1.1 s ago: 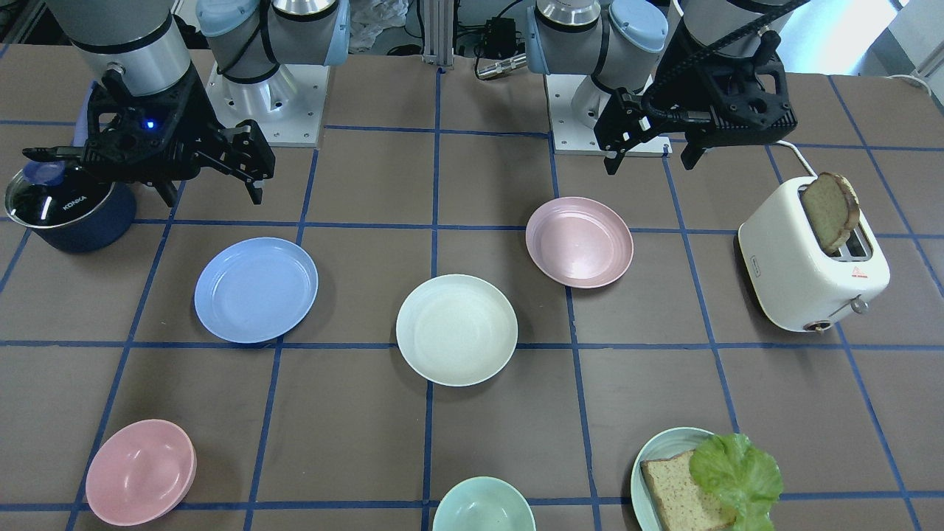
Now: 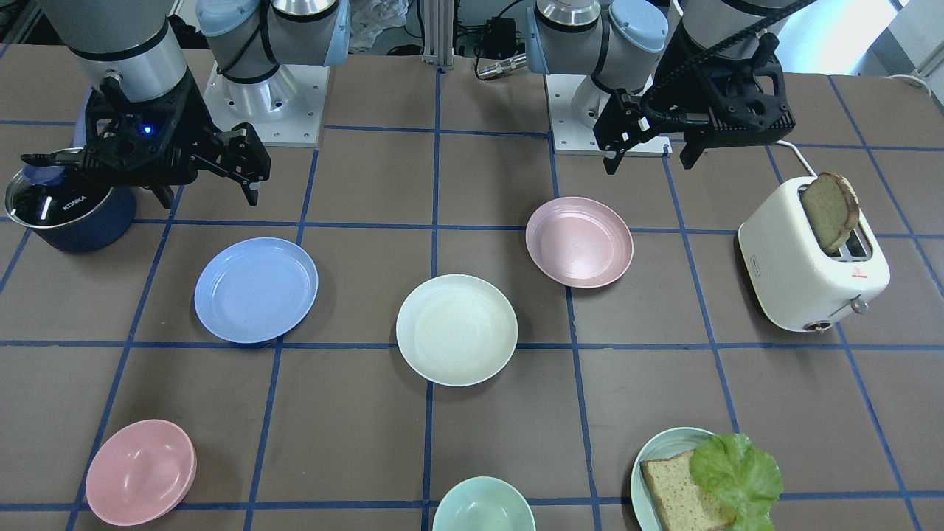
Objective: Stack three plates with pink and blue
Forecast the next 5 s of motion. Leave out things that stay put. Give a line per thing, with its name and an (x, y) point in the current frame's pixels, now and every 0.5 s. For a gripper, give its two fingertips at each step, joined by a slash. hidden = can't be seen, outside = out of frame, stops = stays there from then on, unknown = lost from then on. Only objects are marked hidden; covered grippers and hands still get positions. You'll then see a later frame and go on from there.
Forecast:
blue plate: (257, 289) (257, 289) (257, 289) (258, 289) (260, 290) (254, 294) (241, 300) (229, 306) (222, 308) stops
pink plate: (580, 242) (580, 242) (580, 242) (580, 242) (580, 242) (578, 246) (576, 253) (574, 260) (546, 285) (514, 309) (490, 318)
robot's left gripper: (680, 165)/(610, 170) (680, 164)/(610, 168) (672, 182)/(604, 185) (622, 213)/(567, 221) (574, 236)/(530, 246) (552, 243)/(514, 251) (535, 250)/(520, 253) (527, 260)/(524, 260) (509, 277)/(506, 277) (447, 312)/(444, 313) (410, 324)/(408, 325)
robot's right gripper: (250, 205)/(175, 208) (238, 250)/(175, 248) (220, 268)/(169, 267) (226, 286)/(180, 286) (221, 294)/(198, 294) (211, 297)/(202, 297) (201, 299)/(199, 299) (172, 302)/(170, 302) (160, 304)/(158, 304) stops

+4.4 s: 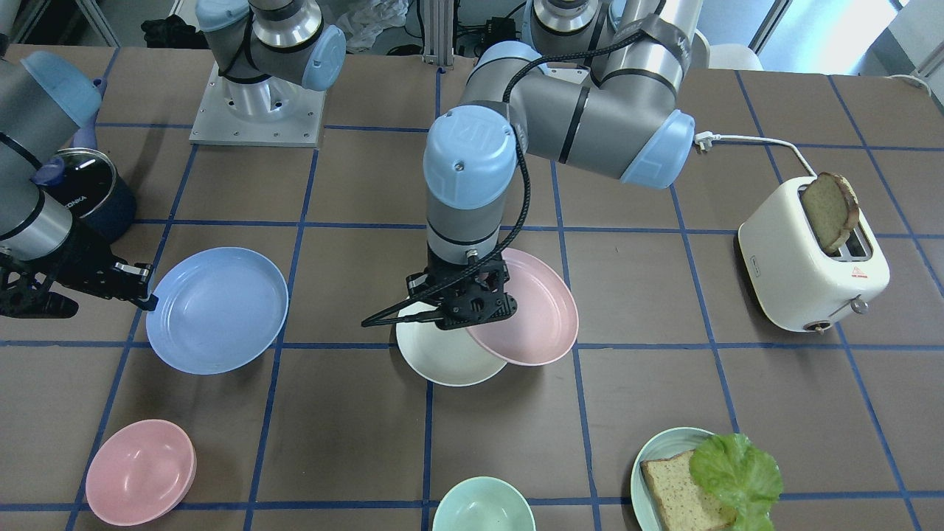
blue plate: (217, 310) (219, 311) (220, 312) (247, 314) (296, 317) (344, 320) (379, 322) (413, 324) (447, 326) (452, 327) (457, 327)
pink plate: (519, 307) (495, 316) (470, 325) (459, 329) (459, 329) (459, 329) (459, 329) (459, 329) (459, 329) hidden hidden
robot's left gripper: (460, 306)/(457, 307) (413, 325)/(411, 325) (417, 321)/(396, 324) (469, 323)/(409, 329) (561, 305)/(494, 309) (606, 265)/(535, 268) (619, 209)/(548, 209) (638, 187)/(570, 184) (647, 189)/(579, 188) (648, 188)/(580, 187) (650, 196)/(582, 195)
robot's right gripper: (155, 306)/(153, 306) (156, 307)/(154, 307) (156, 307)/(154, 307) (169, 307)/(167, 307) (233, 306)/(231, 306) (320, 305)/(318, 305) (365, 306)/(363, 306) (381, 301)/(379, 300) (391, 308)/(382, 306) (362, 323)/(305, 314) (254, 255)/(177, 253)

